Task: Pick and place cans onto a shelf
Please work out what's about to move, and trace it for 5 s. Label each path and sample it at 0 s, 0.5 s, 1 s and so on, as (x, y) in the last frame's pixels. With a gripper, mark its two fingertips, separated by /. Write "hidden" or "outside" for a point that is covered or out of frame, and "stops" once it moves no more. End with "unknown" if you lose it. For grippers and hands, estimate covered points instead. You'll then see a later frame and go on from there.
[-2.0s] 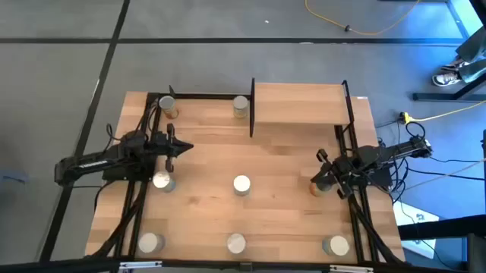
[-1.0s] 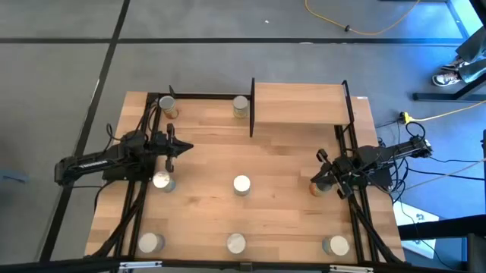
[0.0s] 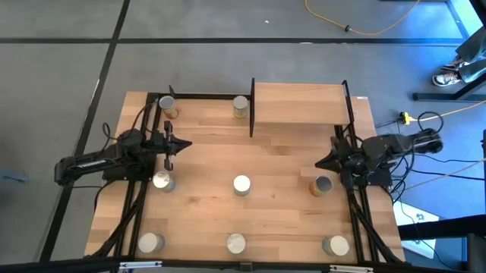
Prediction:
robot's left gripper: (192, 144)/(192, 144) (190, 144)/(190, 144) (191, 144)/(191, 144) (192, 145)/(192, 145) (192, 145)/(192, 145) (193, 147)/(193, 147) (198, 147)/(198, 147) stops
robot's right gripper: (315, 166)/(315, 165) (324, 171)/(324, 170) (317, 178)/(316, 177) (322, 170)/(323, 168) (314, 176)/(317, 173) (316, 183)/(319, 180) (316, 183)/(320, 181) (319, 184)/(323, 182) (318, 185)/(322, 183) (315, 184)/(319, 182) (313, 184)/(317, 181)

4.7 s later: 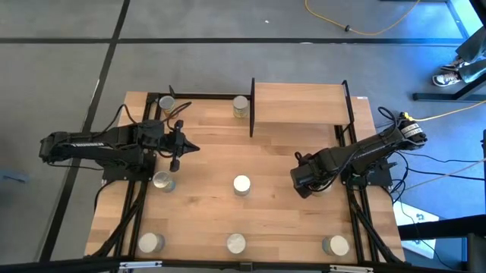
orange-labelled can: (320, 186) (320, 186) (320, 186) (322, 185) hidden hidden hidden (301, 133) (305, 122) (311, 108) (316, 97)
robot's left gripper: (200, 149)/(200, 149) (200, 150)/(200, 150) (200, 150)/(200, 150) (200, 150)/(200, 150) (200, 150)/(200, 150) (200, 149)/(200, 149) (201, 142)/(201, 142) (203, 139)/(203, 139) (211, 139)/(211, 139) stops
robot's right gripper: (313, 185)/(317, 182) (313, 184)/(317, 181) (313, 184)/(317, 182) (316, 185)/(320, 183) (319, 186)/(319, 186) (318, 180)/(318, 180) (315, 161)/(315, 161) (307, 140)/(307, 140) (315, 113)/(315, 113) (326, 97)/(326, 97) (317, 99)/(317, 99)

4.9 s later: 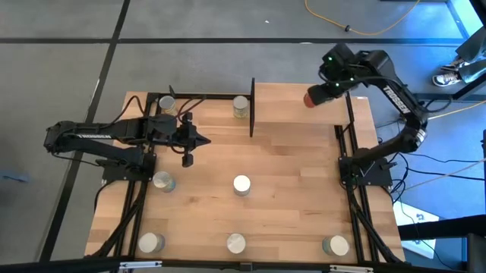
orange-labelled can: (316, 96) (317, 102) (318, 108) (319, 111) (319, 111) (319, 111) hidden hidden hidden hidden hidden
robot's right gripper: (320, 98)/(320, 98) (315, 111)/(315, 111) (316, 106)/(316, 106) (315, 106)/(317, 105) (316, 105)/(316, 105) (308, 110)/(308, 109) (314, 119)/(314, 119) (313, 113)/(313, 113) (319, 105)/(319, 105) (312, 112)/(312, 112) (315, 107)/(316, 107)

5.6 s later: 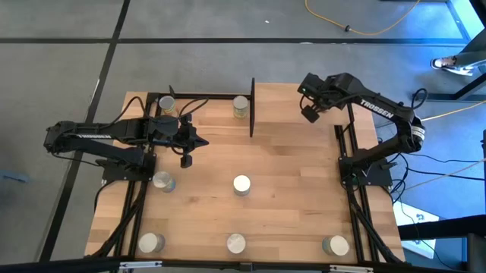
orange-labelled can: (322, 103) (324, 100) (327, 98) (328, 96) (330, 95) (330, 95) (330, 94) (332, 91) (333, 89) stops
robot's right gripper: (322, 100)/(322, 100) (327, 95)/(327, 95) (328, 110)/(328, 110) (332, 103)/(332, 103) (334, 96)/(334, 96) (336, 93)/(336, 92) (323, 94)/(323, 94) (327, 89)/(327, 89) (321, 93)/(321, 92) (327, 87)/(328, 87) (310, 103)/(310, 103)

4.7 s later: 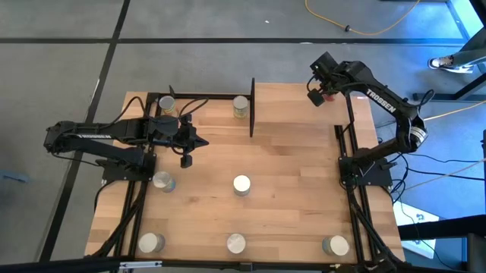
robot's left gripper: (209, 144)/(209, 144) (209, 144)/(209, 144) (211, 139)/(211, 139) (215, 134)/(215, 134) (214, 136)/(214, 136) stops
robot's right gripper: (327, 87)/(327, 87) (309, 119)/(309, 119) (305, 144)/(305, 144) (310, 169)/(310, 169) (332, 205)/(332, 205) (330, 210)/(330, 206) (343, 227)/(343, 223) (336, 236)/(335, 232) stops

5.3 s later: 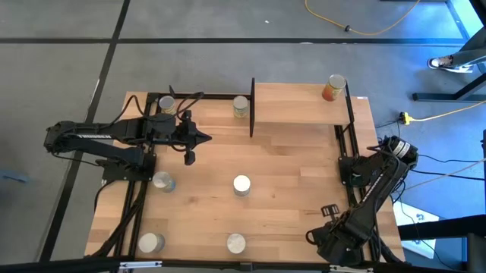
robot's right gripper: (335, 240)/(333, 236) (334, 240)/(333, 237) (334, 240)/(332, 236) (336, 239)/(335, 235) (335, 236)/(335, 235) (327, 224)/(327, 224) (323, 220)/(323, 220) (323, 220)/(323, 219) (323, 220)/(323, 219) (322, 220)/(322, 220) (318, 219)/(318, 219)

